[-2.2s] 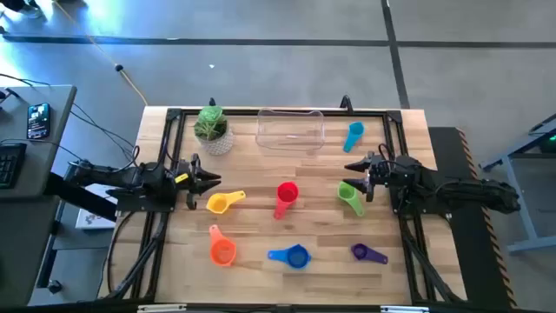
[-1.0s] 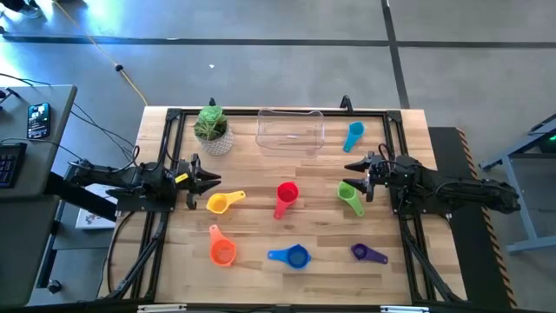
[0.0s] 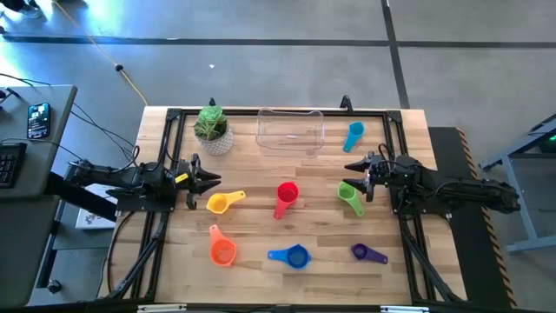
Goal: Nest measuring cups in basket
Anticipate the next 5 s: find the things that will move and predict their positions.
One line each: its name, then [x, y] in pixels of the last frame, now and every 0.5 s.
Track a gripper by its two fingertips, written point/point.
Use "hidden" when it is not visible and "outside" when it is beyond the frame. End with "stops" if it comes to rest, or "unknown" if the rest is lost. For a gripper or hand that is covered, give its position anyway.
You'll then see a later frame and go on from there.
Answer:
robot's left gripper: [221, 179]/[221, 182] [221, 179]/[221, 182] [221, 179]/[221, 182] [221, 179]/[221, 182] [220, 174]/[220, 177] [219, 168]/[219, 171] [219, 168]/[219, 170] [216, 164]/[215, 165] [207, 152]/[207, 155] [223, 149]/[224, 152] [242, 139]/[244, 143]
robot's right gripper: [342, 180]/[344, 168] [342, 180]/[344, 168] [342, 180]/[344, 168] [342, 180]/[344, 168] [342, 179]/[344, 168] [342, 179]/[344, 168] [342, 178]/[344, 169] [343, 167]/[346, 162] [347, 156]/[349, 152] [365, 136]/[362, 132] [366, 133]/[367, 128]

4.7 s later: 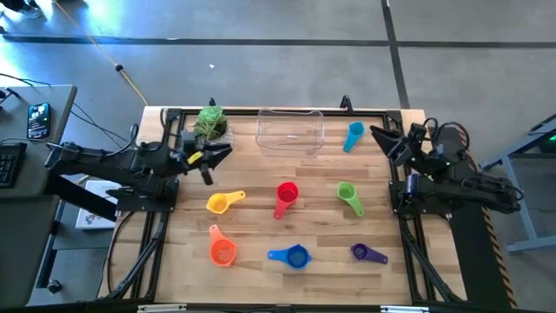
red measuring cup: [286, 197] [286, 197] [286, 197] [286, 197] [286, 197] [286, 197] [286, 197] [286, 197] [281, 200] [273, 204] [256, 211]
robot's left gripper: [232, 145]/[233, 148] [250, 134]/[253, 138] [271, 146]/[274, 149] [282, 163]/[285, 166] [285, 172]/[289, 176] [281, 177]/[284, 181] [279, 180]/[282, 184] [279, 183]/[283, 187] [280, 185]/[281, 186] [281, 189]/[282, 189] [264, 201]/[264, 201]
robot's right gripper: [371, 132]/[369, 126] [358, 135]/[360, 130] [349, 141]/[352, 136] [347, 145]/[350, 139] [347, 149]/[349, 143] stops

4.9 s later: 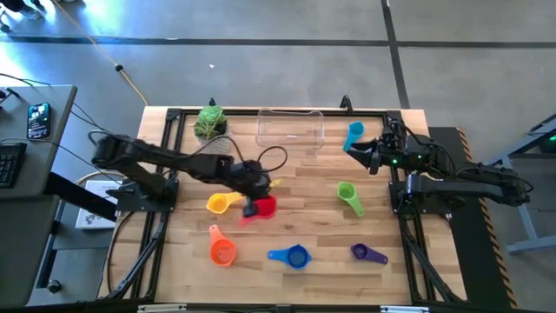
red measuring cup: [261, 209] [235, 219] [211, 235] [212, 242] [213, 248] [215, 249] [216, 248] [218, 248] stops
robot's left gripper: [268, 198]/[268, 198] [249, 212]/[249, 212] [226, 232]/[226, 232] [227, 244]/[226, 244] [228, 252]/[228, 252] [228, 253]/[227, 253] [230, 250]/[229, 250] [231, 250]/[228, 250] [230, 249]/[228, 250] [228, 238]/[225, 239] [215, 236]/[214, 239]

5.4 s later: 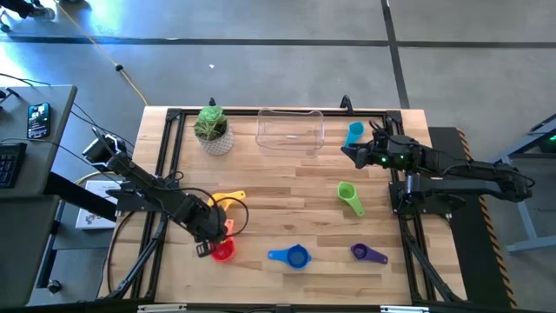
robot's left gripper: [206, 232]/[206, 235] [201, 231]/[203, 234] [203, 233]/[204, 235] [220, 229]/[221, 231] [230, 227]/[231, 229] [231, 229]/[232, 232] [230, 227]/[231, 230] [223, 204]/[224, 206] [216, 187]/[218, 193] stops
robot's right gripper: [341, 148]/[347, 145] [334, 147]/[337, 144] [326, 149]/[329, 145] [326, 149]/[329, 146] [321, 164]/[324, 161] [314, 174]/[316, 170] [315, 168]/[315, 165] [316, 164]/[317, 160] stops

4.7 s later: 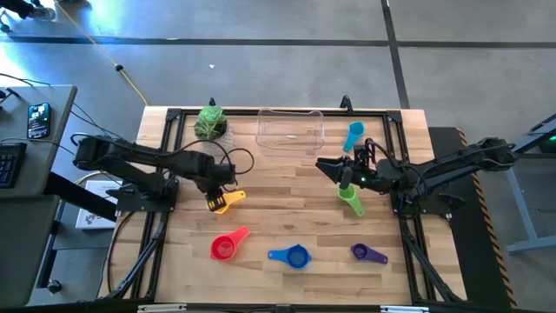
yellow measuring cup: [223, 202] [224, 202] [226, 204] [227, 210] [224, 230] [224, 239] [227, 242] stops
robot's left gripper: [215, 189]/[217, 196] [216, 190]/[219, 196] [217, 194]/[217, 195] [220, 203]/[220, 204] [212, 226]/[212, 227] [218, 237]/[218, 238] [218, 238]/[218, 239] [218, 237]/[218, 239] [218, 237]/[218, 238] [217, 234]/[220, 239] [222, 231]/[223, 236]

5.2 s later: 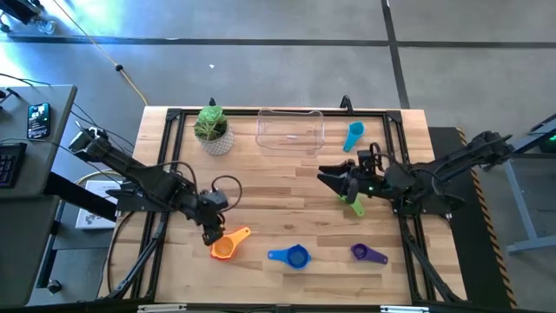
robot's left gripper: [223, 225]/[224, 229] [223, 222]/[224, 227] [216, 236]/[219, 240] stops
robot's right gripper: [317, 175]/[319, 168] [304, 194]/[312, 190] [299, 190]/[308, 187] [298, 192]/[307, 188] stops

